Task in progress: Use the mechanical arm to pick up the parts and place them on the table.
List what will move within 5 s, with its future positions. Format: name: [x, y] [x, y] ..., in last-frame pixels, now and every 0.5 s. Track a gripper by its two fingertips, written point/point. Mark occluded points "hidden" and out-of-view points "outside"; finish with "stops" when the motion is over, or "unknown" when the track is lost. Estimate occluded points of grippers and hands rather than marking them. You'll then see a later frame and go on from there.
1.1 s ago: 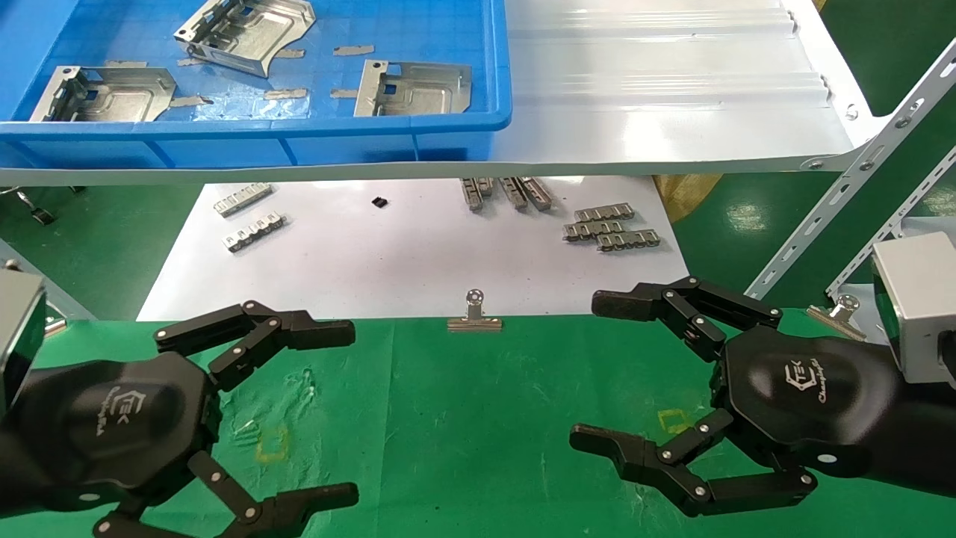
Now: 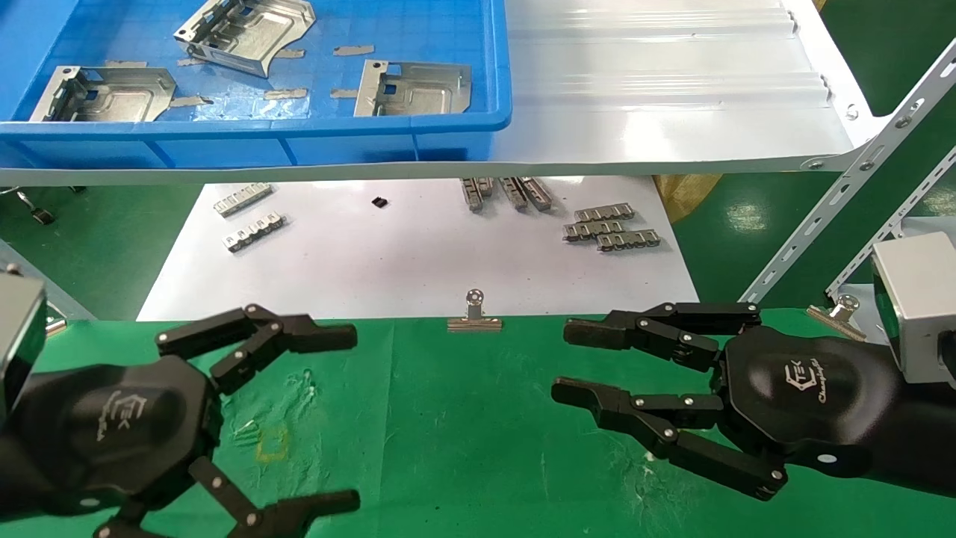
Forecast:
silver metal bracket: [248, 31] [248, 31] [248, 31] [248, 31] [248, 31] [253, 13] [268, 94] [281, 252] [294, 409] [257, 453] [262, 439]
robot's left gripper: [351, 418]/[344, 294] [319, 30]/outside outside [233, 16]/outside [218, 12]/outside outside outside [329, 108]/[325, 94] [302, 347]/[303, 335] [268, 402]/[270, 393] [267, 402]/[269, 390]
robot's right gripper: [609, 387]/[614, 336] [606, 367]/[608, 352] [606, 362]/[607, 357] [606, 362]/[607, 357] [606, 362]/[607, 357] [606, 362]/[607, 357] [606, 369]/[608, 351] [610, 389]/[615, 334] [621, 412]/[628, 320] [626, 420]/[634, 316] [626, 420]/[634, 316]

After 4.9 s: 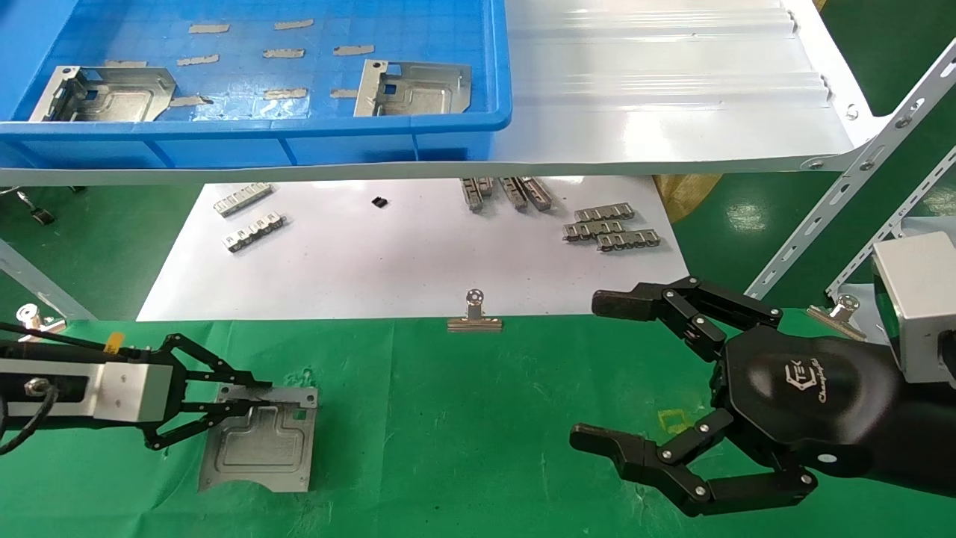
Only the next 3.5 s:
robot's left gripper: [266, 404]/[268, 393] [272, 382]/[272, 358] [271, 381]/[264, 328] [296, 386]/[286, 314] [322, 389]/[311, 307] [340, 407]/[330, 311] [350, 461]/[347, 338] [352, 489]/[352, 352]

